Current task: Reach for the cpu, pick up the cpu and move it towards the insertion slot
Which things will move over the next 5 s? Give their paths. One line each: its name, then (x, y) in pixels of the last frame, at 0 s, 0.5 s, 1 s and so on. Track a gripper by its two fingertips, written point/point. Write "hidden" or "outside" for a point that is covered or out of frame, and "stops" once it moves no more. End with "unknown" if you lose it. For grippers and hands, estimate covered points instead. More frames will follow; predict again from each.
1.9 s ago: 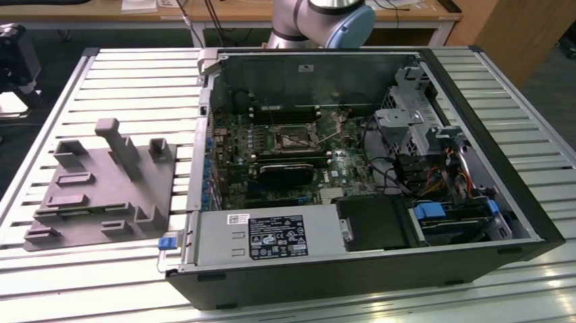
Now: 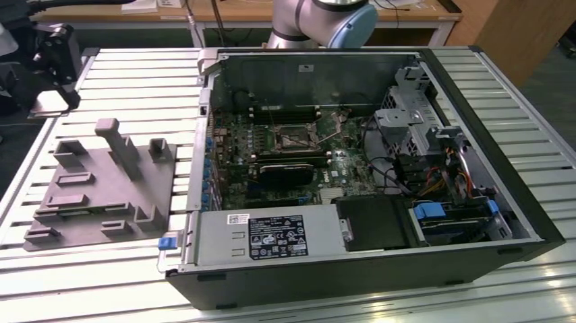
silver square CPU chip: (49, 103) (58, 103) (66, 102) (75, 102) (83, 101) (91, 101) (100, 101) (110, 100) (123, 99) (137, 99) (151, 98)
gripper: (82, 105)/(46, 107) (89, 104)/(53, 107) (97, 104)/(61, 107) (105, 104)/(69, 107) (112, 104)/(77, 106) (120, 103)/(85, 106) (129, 103)/(95, 106) (140, 103)/(105, 105) (151, 102)/(117, 105) (165, 102)/(131, 104) (179, 101)/(145, 104)

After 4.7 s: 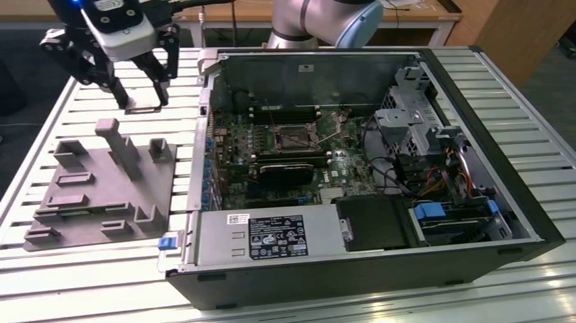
silver square CPU chip: (142, 99) (158, 98) (173, 98) (188, 98) (203, 97) (219, 97) (235, 96) (251, 96) (266, 95) (282, 94) (292, 93)
gripper: (170, 102)/(136, 104) (184, 101)/(151, 104) (199, 101)/(166, 103) (213, 100)/(180, 103) (227, 100)/(194, 102) (242, 99)/(210, 101) (257, 99)/(225, 101) (272, 98)/(241, 100) (287, 98)/(256, 100) (301, 98)/(271, 100) (310, 97)/(280, 99)

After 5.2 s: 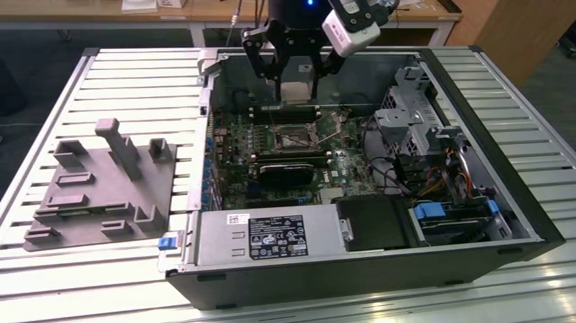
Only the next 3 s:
silver square CPU chip: (295, 92) (296, 86) (298, 81) (302, 78) (308, 74) stops
gripper: (312, 96)/(283, 98) (313, 90)/(285, 92) (314, 84)/(287, 86) (319, 81)/(292, 83) (324, 78)/(298, 80) stops

